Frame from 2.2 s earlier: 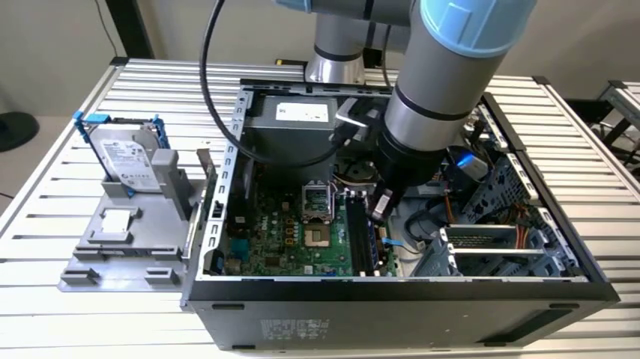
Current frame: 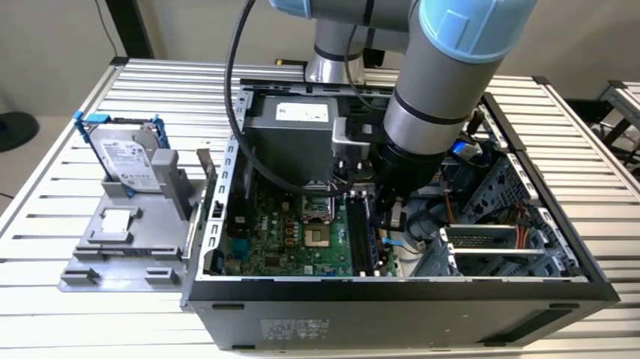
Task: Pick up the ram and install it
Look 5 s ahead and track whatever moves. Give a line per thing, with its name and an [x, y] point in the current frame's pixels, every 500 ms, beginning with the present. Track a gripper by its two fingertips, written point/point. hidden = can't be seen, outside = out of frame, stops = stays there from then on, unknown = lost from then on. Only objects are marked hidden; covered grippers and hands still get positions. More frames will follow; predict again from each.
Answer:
gripper: [375, 223]/[375, 223] [375, 224]/[375, 224] [374, 225]/[374, 225] [373, 226]/[373, 226] [372, 229]/[372, 229] [371, 232]/[371, 232] [373, 228]/[373, 228] [376, 219]/[376, 219] [379, 210]/[379, 210] [382, 203]/[382, 203] [382, 203]/[382, 203]

